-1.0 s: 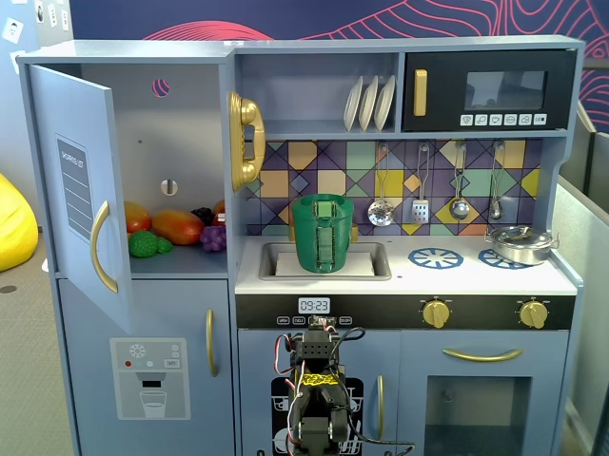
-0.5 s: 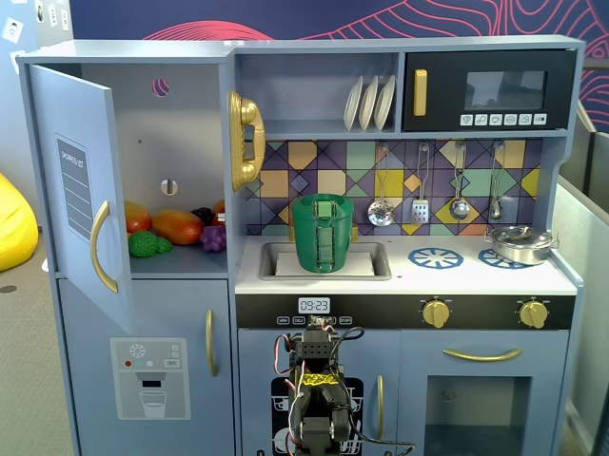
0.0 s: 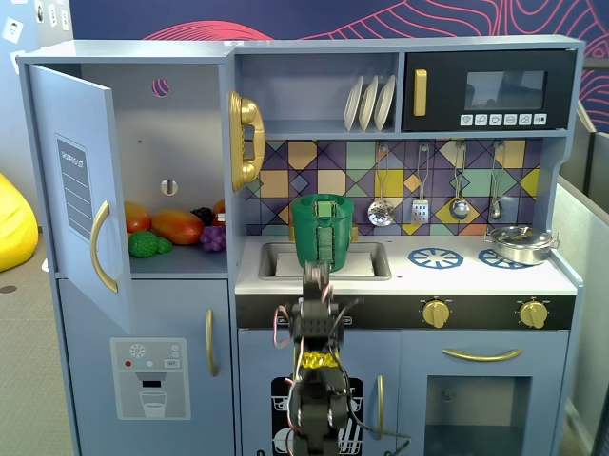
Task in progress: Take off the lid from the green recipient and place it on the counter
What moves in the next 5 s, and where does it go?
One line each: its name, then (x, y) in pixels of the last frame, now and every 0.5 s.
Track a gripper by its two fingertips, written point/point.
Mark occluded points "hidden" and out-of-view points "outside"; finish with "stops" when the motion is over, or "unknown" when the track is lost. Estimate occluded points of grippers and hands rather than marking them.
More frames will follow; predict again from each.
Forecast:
green round lid: (323, 206) (323, 206) (323, 206) (323, 206) (325, 199) (332, 180) (424, 220) (439, 258) stops
black robot gripper: (313, 294)/(322, 294) (313, 235)/(328, 235) (313, 216)/(336, 216) (315, 209)/(336, 209) (319, 201)/(335, 201) (323, 180)/(340, 180) (408, 219)/(424, 221) (422, 258)/(441, 260) (422, 259)/(445, 263) (380, 242)/(401, 245) (346, 281)/(361, 283)

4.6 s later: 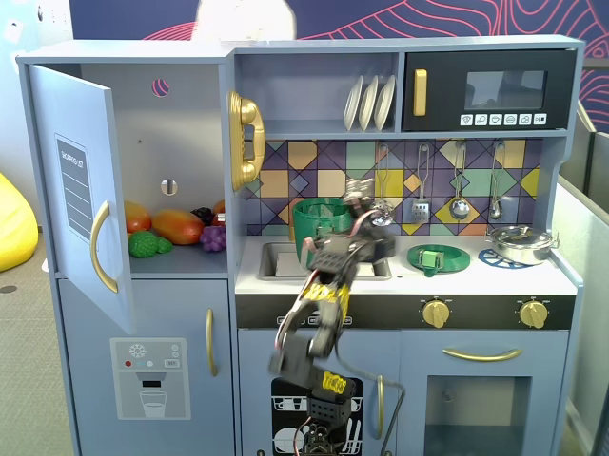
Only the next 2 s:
black robot gripper: (369, 237)/(390, 240) (340, 292)/(354, 294) (316, 337)/(324, 337) stops

